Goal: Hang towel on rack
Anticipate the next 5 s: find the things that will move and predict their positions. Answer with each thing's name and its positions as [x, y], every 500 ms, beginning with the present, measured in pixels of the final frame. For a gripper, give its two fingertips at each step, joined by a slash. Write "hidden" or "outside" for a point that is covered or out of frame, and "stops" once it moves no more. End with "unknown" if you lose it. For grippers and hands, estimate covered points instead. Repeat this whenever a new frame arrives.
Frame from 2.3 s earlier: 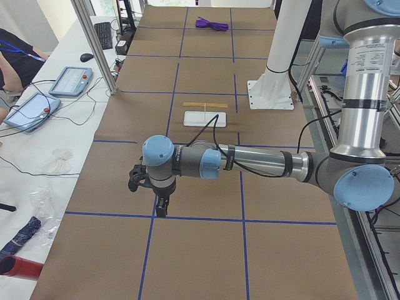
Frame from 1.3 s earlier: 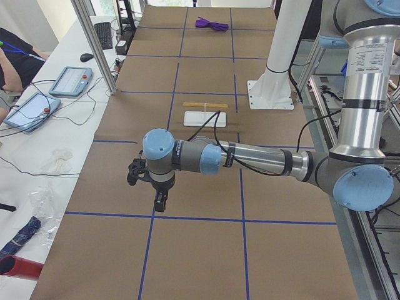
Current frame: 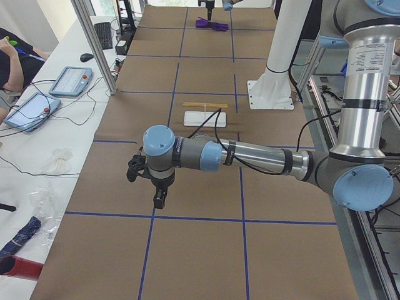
purple towel: [211, 25] [211, 24] [208, 22] [196, 18] [184, 13] [185, 28] [185, 43] [186, 56] [196, 61] [198, 63] [199, 64]
robot's left gripper: [162, 205]/[168, 183] [160, 204]/[167, 182] [160, 203]/[166, 181] [158, 199]/[165, 178] [148, 181]/[159, 161] [141, 156]/[151, 137] [147, 121]/[152, 103] [164, 88]/[163, 70] [182, 70]/[180, 53] [186, 65]/[184, 49] [185, 64]/[183, 50]
robot's right gripper: [211, 26]/[211, 22] [212, 27]/[212, 22] [211, 26]/[211, 25] [205, 20]/[205, 19] [188, 10]/[188, 10] [171, 16]/[171, 16] [172, 29]/[172, 29] [185, 49]/[184, 49] [193, 56]/[193, 56] [195, 55]/[195, 55] [197, 54]/[197, 54]

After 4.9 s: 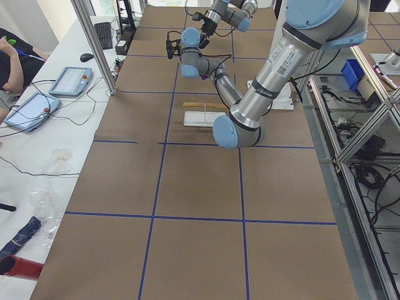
purple towel: [199, 64] [199, 64] [198, 66] [196, 70] [190, 70] [185, 64] [193, 61] [198, 79] [201, 93] [198, 99] [196, 106]
robot's left gripper: [185, 64]/[183, 49] [185, 62]/[184, 52] [185, 56]/[185, 56] [187, 54]/[187, 54] [185, 50]/[185, 49] [178, 40]/[178, 39] [189, 43]/[189, 42] [197, 62]/[196, 61] [197, 87]/[197, 86] [192, 108]/[192, 107] [193, 116]/[190, 112]
robot's right gripper: [197, 54]/[197, 54] [197, 54]/[197, 54] [198, 54]/[198, 54] [206, 51]/[201, 49] [214, 37]/[209, 33] [209, 23]/[205, 16] [203, 10]/[199, 3] [198, 4]/outside stops

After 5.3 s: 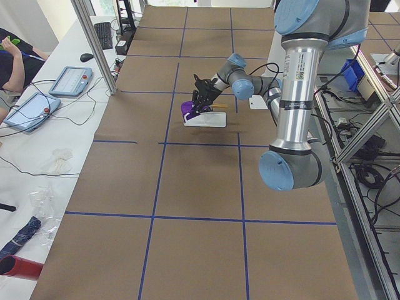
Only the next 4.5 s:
robot's left gripper: [195, 119]/[189, 111] [194, 120]/[189, 107] [173, 131]/[175, 118] [153, 163]/[161, 148] [151, 205]/[160, 186] [161, 231]/[168, 208] [162, 229]/[167, 205] [162, 223]/[165, 200] stops
robot's right gripper: [196, 3]/outside [199, 0]/outside outside [204, 2]/outside stops

